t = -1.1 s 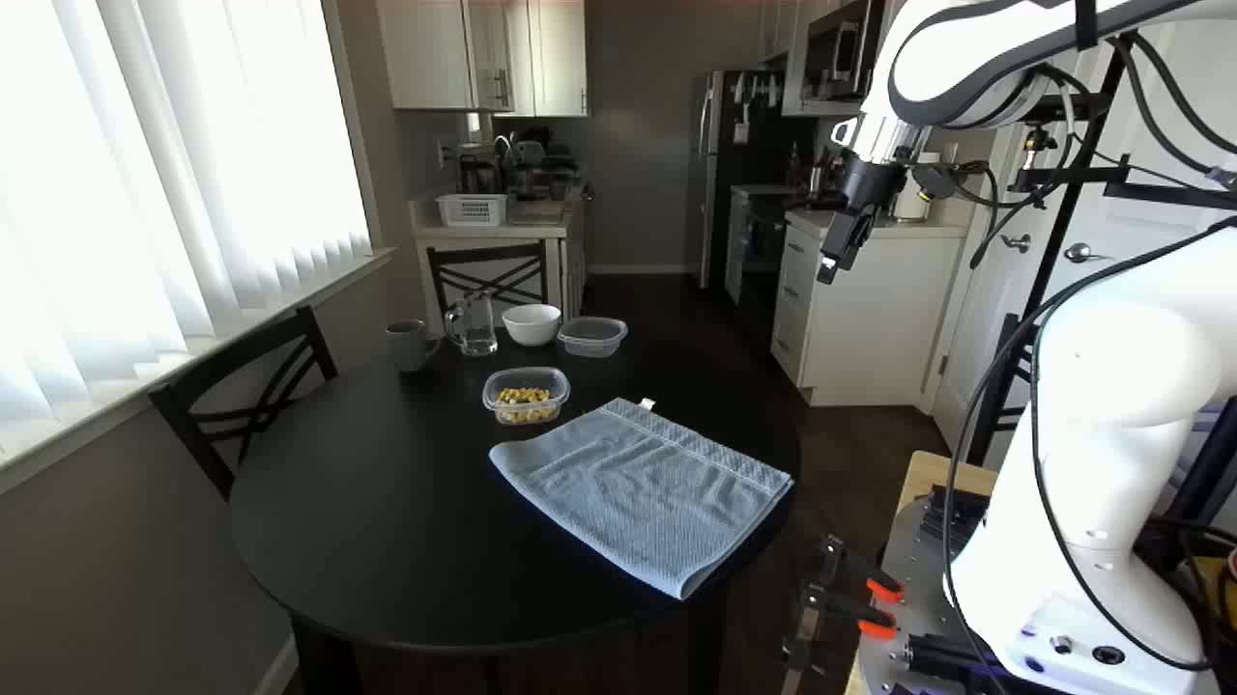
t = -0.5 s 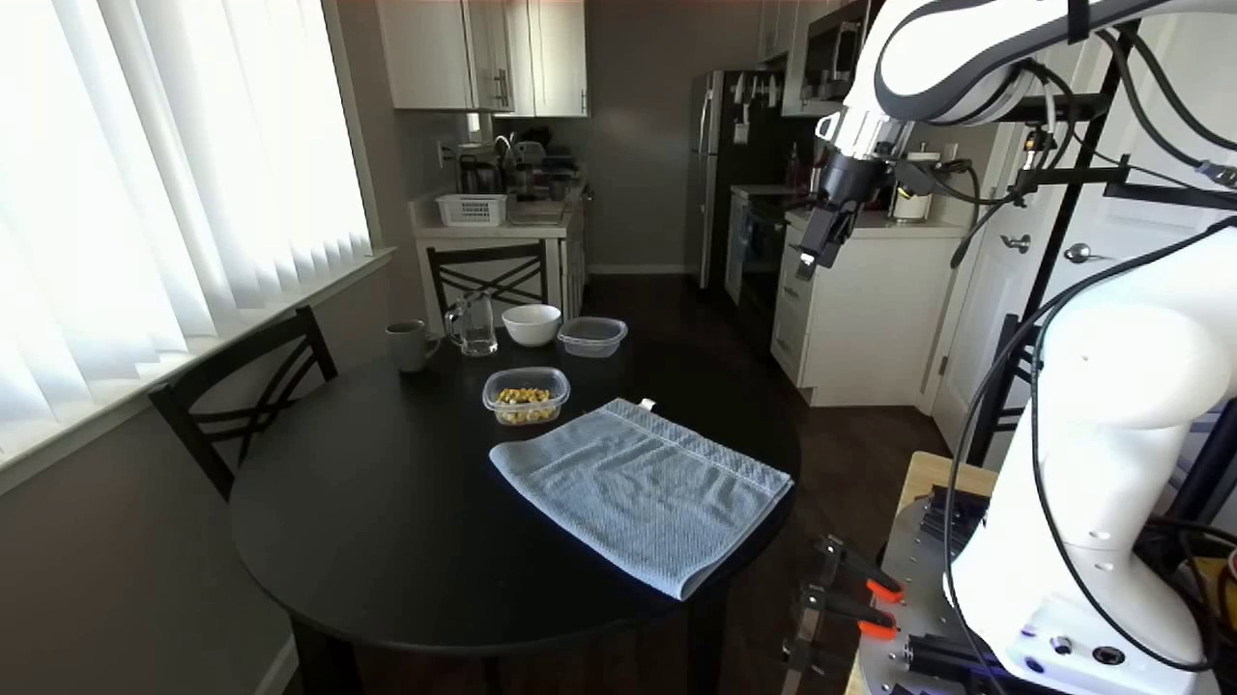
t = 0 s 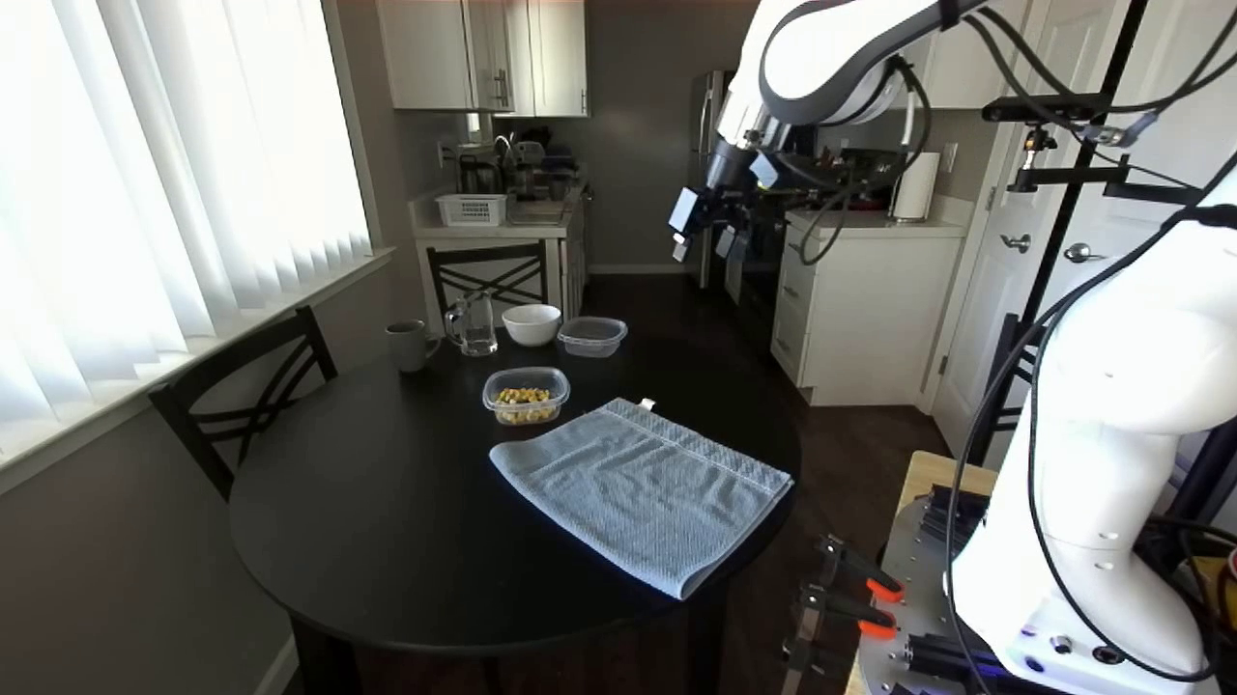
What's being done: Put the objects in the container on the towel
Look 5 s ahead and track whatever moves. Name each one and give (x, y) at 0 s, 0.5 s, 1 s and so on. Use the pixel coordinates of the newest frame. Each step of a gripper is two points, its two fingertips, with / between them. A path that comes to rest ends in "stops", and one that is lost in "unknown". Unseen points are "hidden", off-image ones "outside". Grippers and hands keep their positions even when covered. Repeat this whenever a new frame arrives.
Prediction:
gripper: (720, 255)/(680, 260) (654, 285)/(603, 288) (627, 336)/(578, 337) (626, 343)/(577, 344) (627, 347)/(580, 348) (604, 381)/(561, 382) (591, 395)/(562, 395) (575, 394)/(568, 394) (569, 395)/(565, 395) (568, 381)/(564, 381) (581, 361)/(578, 362)

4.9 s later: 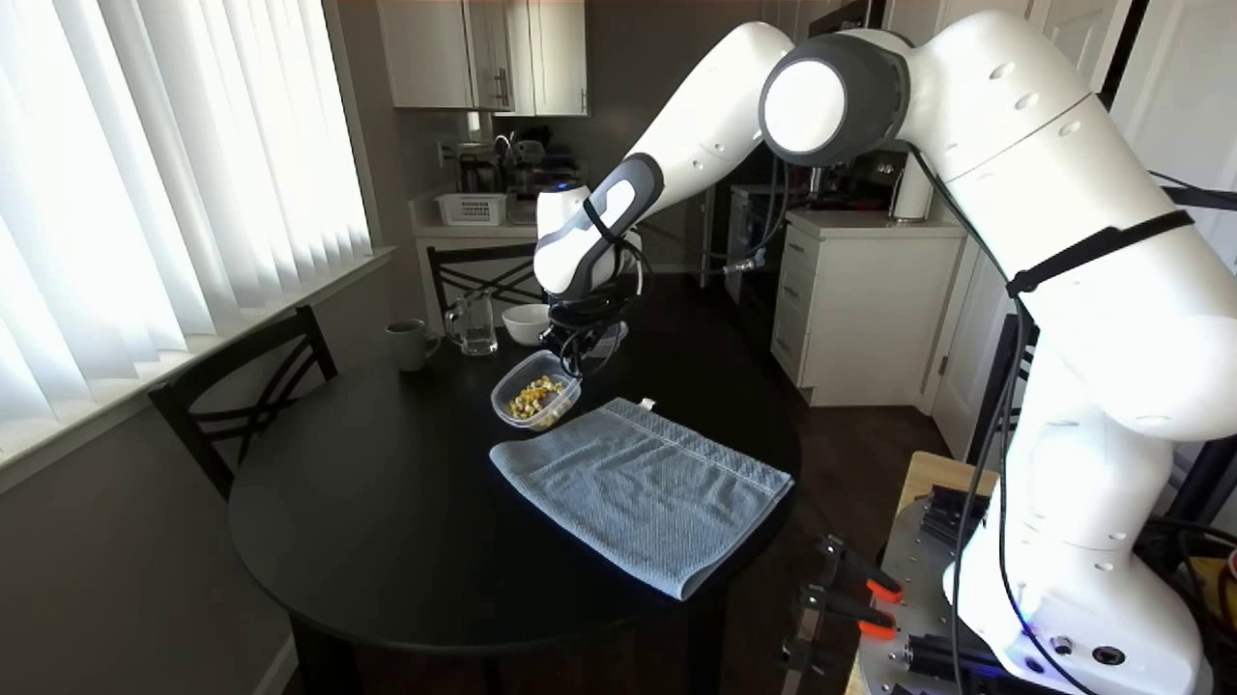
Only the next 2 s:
clear plastic container: (535, 390) (548, 376) (576, 350) (614, 333) (638, 334)
yellow wrapped candies: (535, 398) (546, 387) (574, 364) (586, 406) (600, 436)
gripper: (576, 369)/(573, 370) (584, 346)/(581, 347) (601, 321)/(599, 323) (619, 293)/(618, 296) (640, 303)/(639, 305)

